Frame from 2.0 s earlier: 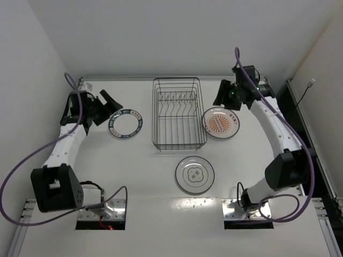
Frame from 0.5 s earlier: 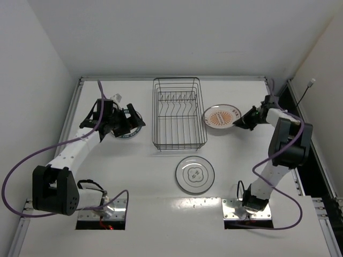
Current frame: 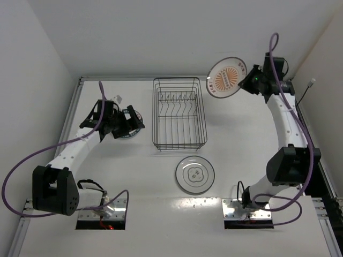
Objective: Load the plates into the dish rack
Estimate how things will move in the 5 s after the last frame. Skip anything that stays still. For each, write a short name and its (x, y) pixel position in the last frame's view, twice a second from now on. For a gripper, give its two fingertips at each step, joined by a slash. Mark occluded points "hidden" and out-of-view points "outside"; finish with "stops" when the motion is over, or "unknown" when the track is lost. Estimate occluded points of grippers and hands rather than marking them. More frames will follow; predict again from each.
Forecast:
orange sunburst plate: (226, 78) (205, 90) (203, 88) (198, 93) (191, 100) (188, 98) stops
green-rimmed lettered plate: (125, 124) (125, 124) (125, 124) (125, 124) (125, 124) (125, 124) (125, 124) (129, 118) (126, 103) (141, 99) (169, 101)
robot's left gripper: (130, 133)/(144, 127) (129, 131)/(143, 125) (128, 132)/(142, 126) (126, 133)/(141, 127) (121, 134)/(134, 126) (116, 139)/(127, 129) (118, 139)/(123, 132) (117, 126)/(117, 126) (111, 110)/(111, 110) (123, 104)/(123, 104) (150, 104)/(150, 104)
robot's right gripper: (239, 84)/(240, 84) (217, 89)/(217, 89) (215, 87)/(216, 87) (205, 91)/(205, 91) (198, 97)/(198, 97) (193, 97)/(202, 96) (218, 85)/(231, 85) (221, 90)/(235, 91) (214, 93)/(226, 94) (194, 104)/(201, 109) (187, 97)/(192, 103)

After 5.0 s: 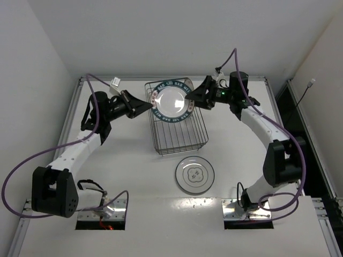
green-rimmed lettered plate: (172, 101) (181, 94) (187, 96) (188, 98) (184, 100) stops
white plate with thin dark rings: (195, 175) (195, 175) (195, 175) (195, 175) (195, 175) (195, 175) (195, 174) (194, 173) (208, 162) (228, 100) (191, 85)
robot's left gripper: (153, 104)/(153, 104) (143, 105)/(152, 96) (127, 115)/(140, 107) (127, 119)/(140, 111) (128, 123)/(141, 115) (129, 125)/(142, 117) (134, 133)/(143, 123) (132, 136)/(140, 125) (131, 136)/(139, 125) (130, 133)/(138, 122) (129, 135)/(137, 124)
robot's right gripper: (187, 98)/(191, 103) (193, 91)/(193, 91) (194, 84)/(194, 84) (194, 86)/(194, 86) (185, 89)/(191, 88) (223, 111)/(232, 112) (214, 170)/(219, 174) (209, 175)/(209, 175) (225, 159)/(225, 159) (243, 104)/(243, 104) (202, 84)/(202, 84)

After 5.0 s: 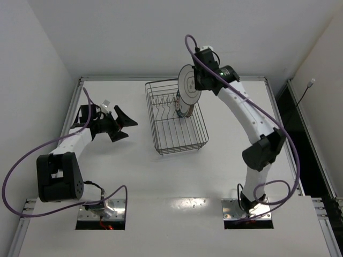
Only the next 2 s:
white plate with thin dark rings: (190, 85) (182, 89) (179, 97) (178, 101) (178, 101)
robot's left gripper: (129, 135)/(137, 124) (125, 136)/(134, 125) (125, 137)/(134, 126) (125, 136)/(134, 125) (122, 124)/(131, 114)
robot's right gripper: (202, 84)/(202, 84) (191, 86)/(191, 86) (182, 95)/(182, 95) (170, 106)/(187, 104) (209, 125)/(230, 124)

